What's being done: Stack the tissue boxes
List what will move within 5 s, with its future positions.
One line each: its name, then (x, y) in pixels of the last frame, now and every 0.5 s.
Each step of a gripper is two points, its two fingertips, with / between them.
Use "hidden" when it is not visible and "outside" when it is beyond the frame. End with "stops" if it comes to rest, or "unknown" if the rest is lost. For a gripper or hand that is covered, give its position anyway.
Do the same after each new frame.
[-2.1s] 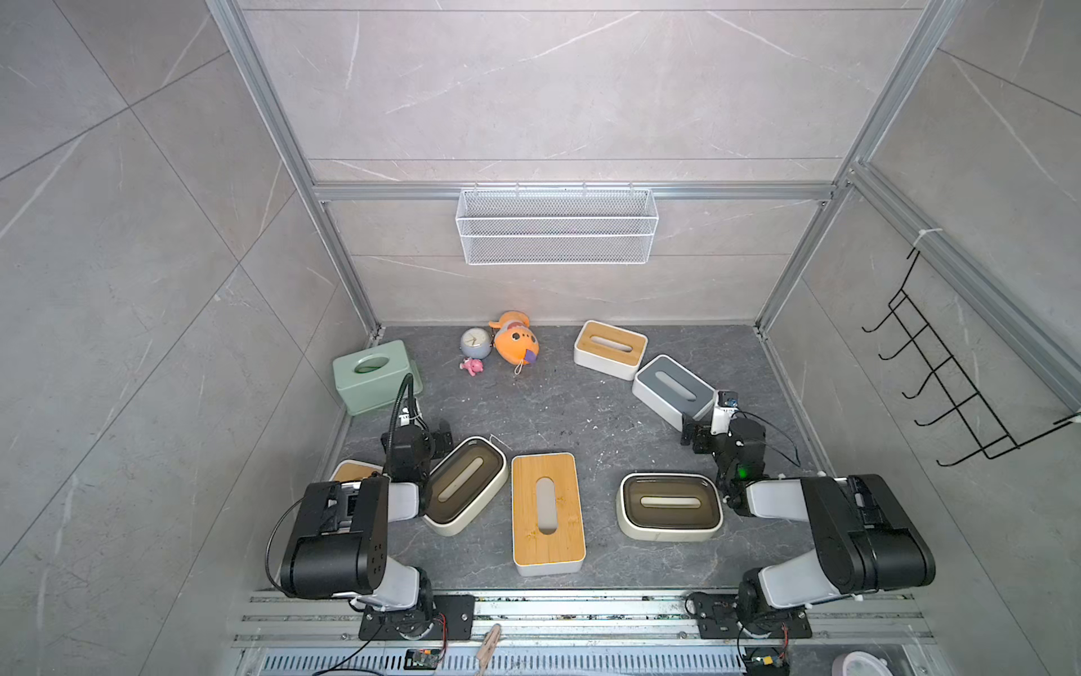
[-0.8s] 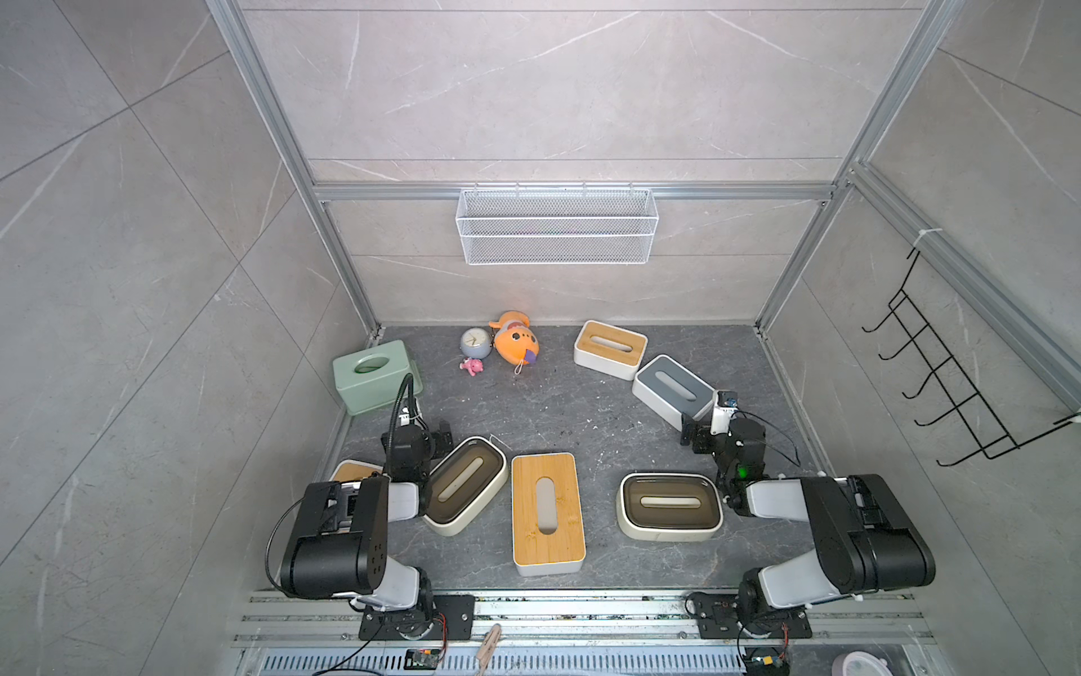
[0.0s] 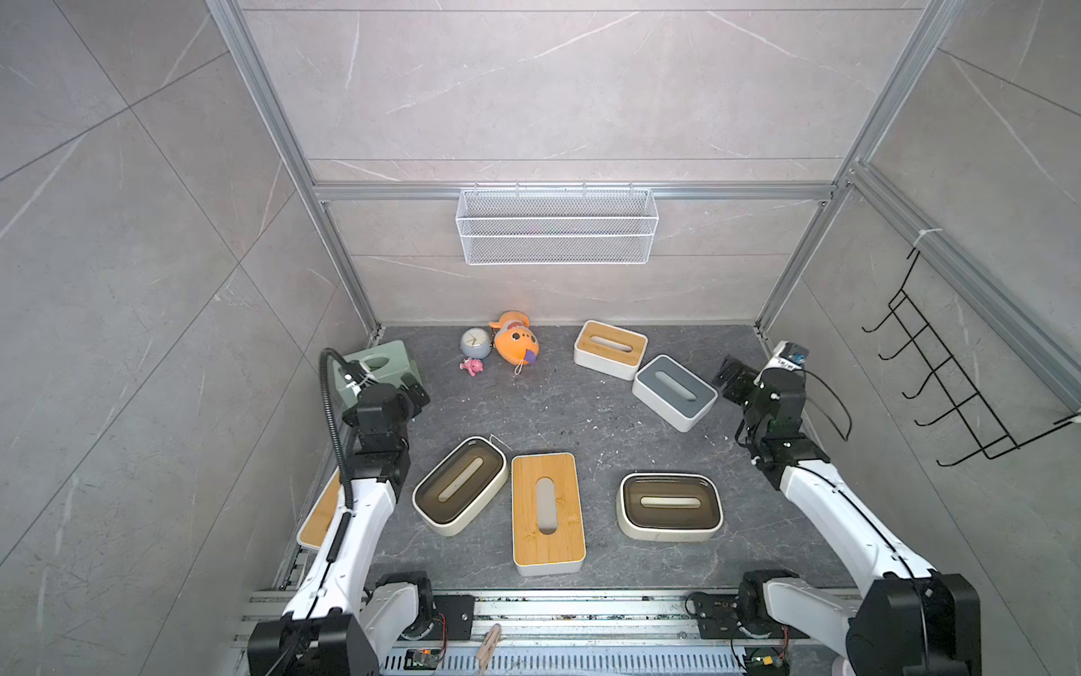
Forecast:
large white tissue box with bamboo lid: (547, 512) (547, 512) (547, 512) (547, 512) (551, 511) (566, 508) (571, 505) (571, 505) (571, 505) (572, 505) (573, 489)
robot's left gripper: (365, 402)/(407, 376) (375, 448)/(417, 418) (441, 477)/(474, 453) (480, 502)/(513, 481) (504, 487)/(540, 466) (558, 452)/(593, 434) (520, 448)/(558, 432) (490, 528)/(526, 508) (504, 528)/(538, 506) (507, 521)/(542, 499) (499, 499)/(537, 480)
robot's right gripper: (727, 358)/(767, 379) (735, 357)/(770, 386) (675, 384)/(695, 393) (627, 469)/(643, 468) (611, 481)/(629, 479) (620, 474)/(646, 475) (604, 461)/(637, 456) (584, 474)/(616, 456) (582, 477)/(615, 456) (586, 477)/(614, 459) (590, 468)/(616, 454)

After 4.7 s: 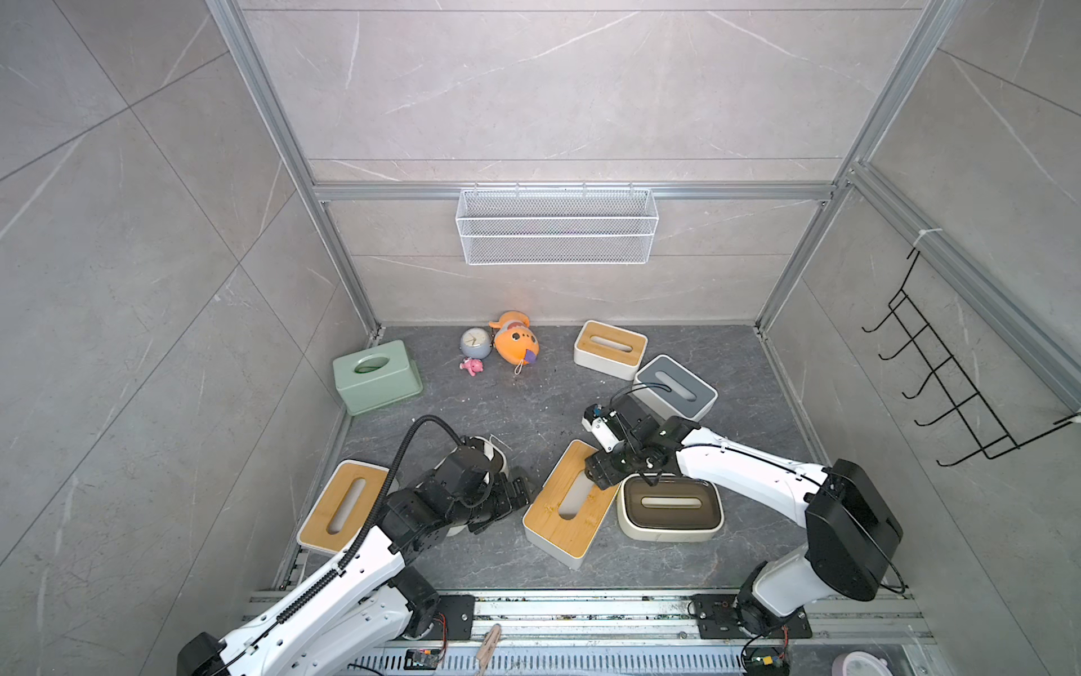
large white tissue box with bamboo lid: (573, 504) (574, 480) (576, 459) (576, 442) (573, 440) (574, 439) (572, 437) (568, 431) stops
robot's left gripper: (505, 508)/(541, 487) (498, 500)/(536, 481) (511, 491)/(550, 471) (519, 449)/(558, 430) (507, 435)/(542, 411) (517, 449)/(550, 423) (527, 438)/(557, 411) (521, 419)/(548, 390) (518, 413)/(545, 384) (512, 407)/(541, 380) (436, 389)/(470, 358)
robot's right gripper: (588, 474)/(613, 458) (589, 459)/(616, 448) (594, 432)/(629, 433) (589, 422)/(628, 435) (592, 412)/(631, 422) (594, 411)/(626, 422) (591, 419)/(622, 431) (585, 416)/(613, 431) (581, 411)/(609, 428) (585, 404)/(614, 423) (608, 389)/(640, 407)

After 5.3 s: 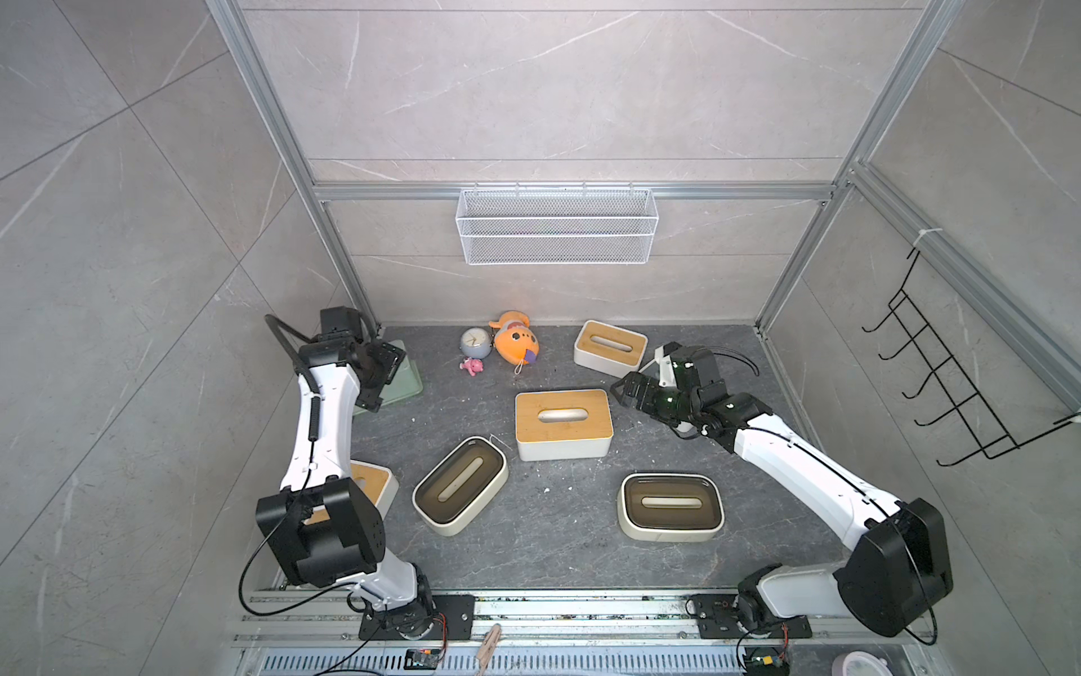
green tissue box: (377, 377) (377, 377) (377, 377) (377, 376) (380, 374) (389, 365) (402, 348) (452, 355) (514, 382) (543, 390) (551, 391)
robot's left gripper: (382, 397)/(400, 361) (367, 389)/(372, 359) (371, 385)/(373, 358) (376, 388)/(377, 366) (380, 389)/(380, 373) (385, 391)/(385, 378) (380, 369)/(385, 355) (428, 360)/(441, 351) (488, 372)/(503, 374) (524, 373)/(537, 380) (540, 370)/(552, 377)
robot's right gripper: (612, 389)/(645, 403) (621, 409)/(653, 422) (627, 420)/(658, 430) (629, 429)/(662, 439) (630, 430)/(662, 440) (629, 431)/(661, 441) (629, 423)/(662, 432) (631, 404)/(665, 412) (648, 395)/(680, 402) (650, 393)/(678, 396) (626, 408)/(650, 402)

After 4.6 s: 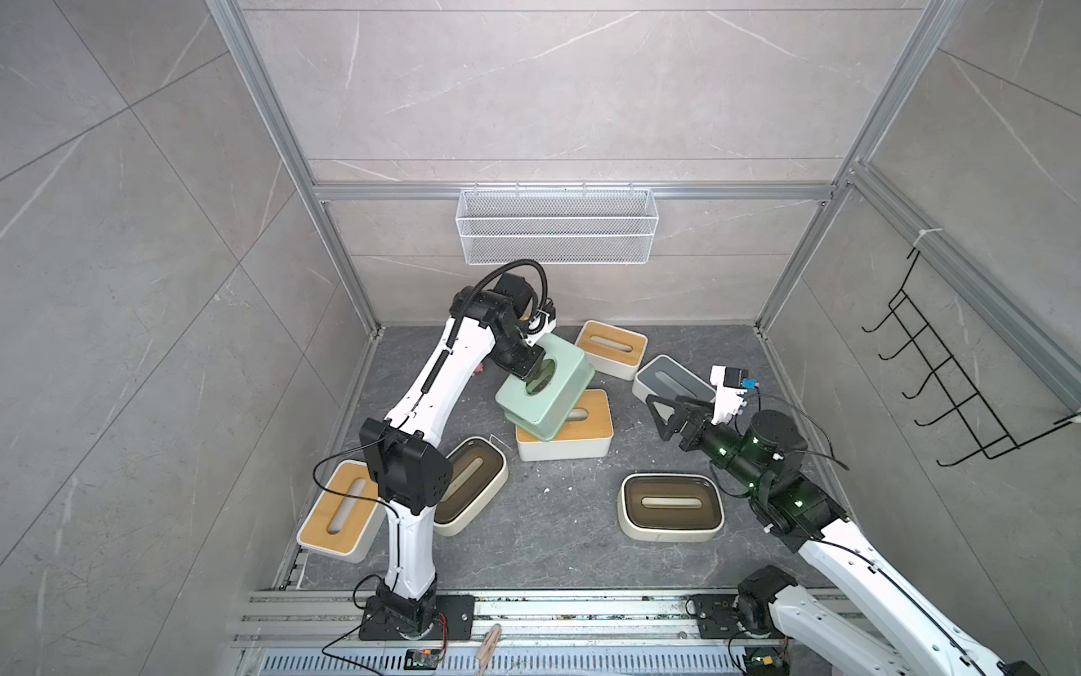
green tissue box: (546, 387) (553, 392) (560, 396) (565, 399) stops
robot's left gripper: (527, 370)/(539, 377) (543, 372)/(554, 380) (548, 377)/(558, 385) (552, 379)/(565, 388) (550, 376)/(565, 386) (541, 353)/(564, 366) (469, 376)/(517, 378) (496, 432)/(526, 408) (526, 422)/(549, 395) (532, 414)/(555, 386) (530, 409)/(554, 382)
robot's right gripper: (648, 397)/(675, 398) (623, 412)/(646, 405) (623, 415)/(645, 406) (621, 420)/(643, 410) (619, 422)/(642, 413) (611, 403)/(638, 399) (606, 360)/(630, 364) (589, 350)/(607, 356) (583, 359)/(601, 365) (583, 364)/(600, 369) (589, 379)/(608, 382)

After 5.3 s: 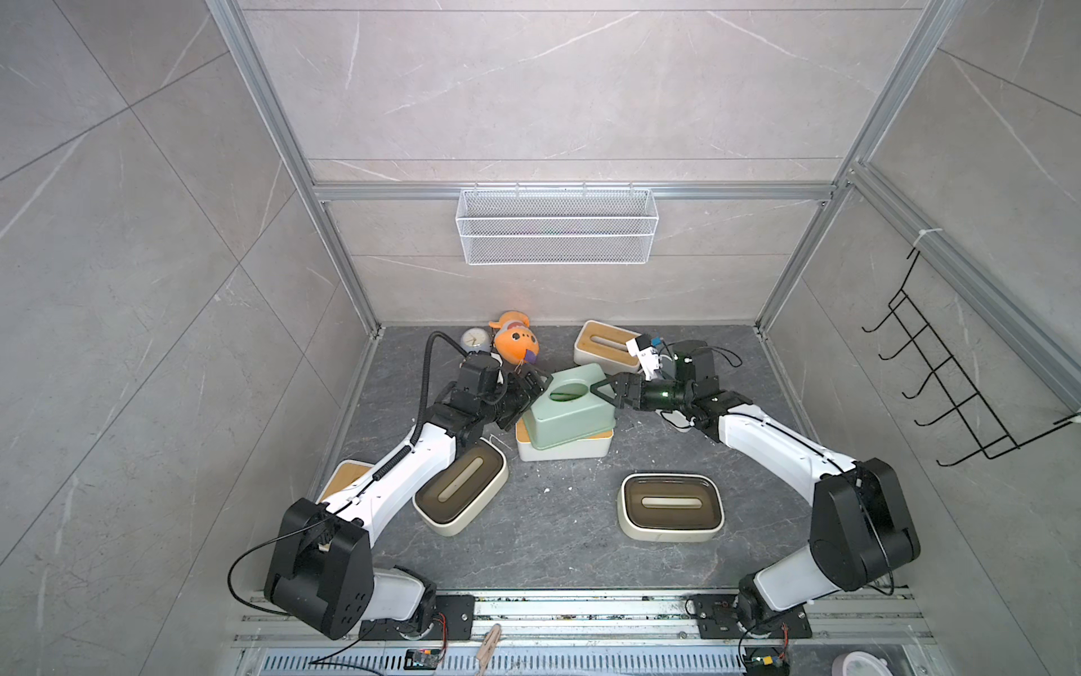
robot's left gripper: (528, 405)/(552, 377) (524, 400)/(549, 373) (526, 396)/(550, 369) (526, 396)/(550, 369) (525, 397)/(549, 370) (525, 397)/(548, 371) (522, 399)/(549, 374) (511, 385)/(543, 364) (480, 376)/(516, 361) (464, 390)/(502, 378) (464, 392)/(502, 381)
robot's right gripper: (591, 389)/(609, 393) (587, 398)/(607, 401) (587, 400)/(608, 403) (585, 398)/(607, 400) (584, 396)/(606, 399) (584, 398)/(605, 401) (584, 396)/(606, 400) (593, 386)/(617, 390) (622, 350)/(651, 355) (638, 349)/(677, 351) (651, 383)/(689, 380)

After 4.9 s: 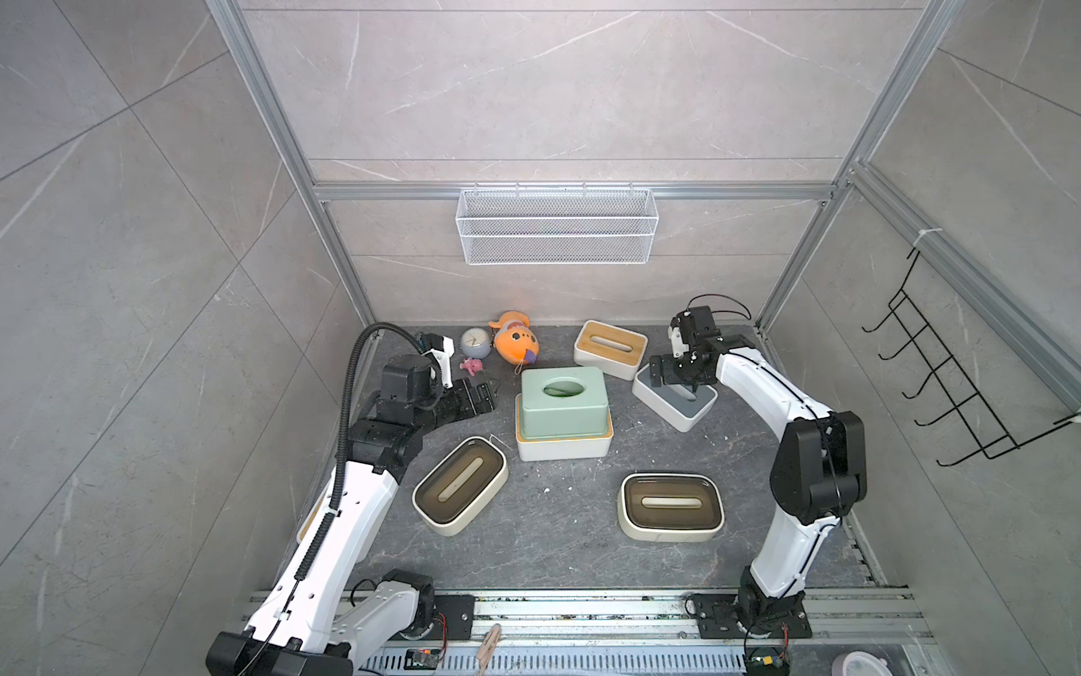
white tissue box with grey lid: (674, 392) (674, 392) (675, 396) (676, 401) (667, 382) (659, 363) (650, 345) (615, 365) (606, 374) stops
robot's left gripper: (464, 392)/(503, 381) (462, 394)/(501, 383) (463, 394)/(501, 383) (463, 394)/(501, 383) (463, 394)/(501, 384) (467, 388)/(504, 378) (479, 364)/(511, 352) (522, 360)/(553, 351) (548, 366)/(581, 359) (562, 372)/(589, 366) (568, 372)/(587, 366)
robot's right gripper: (652, 377)/(691, 375) (653, 397)/(688, 392) (654, 401)/(680, 397) (651, 408)/(671, 404) (649, 411)/(668, 408) (656, 372)/(676, 371) (631, 364)/(650, 354) (607, 399)/(620, 379) (601, 413)/(612, 390) stops

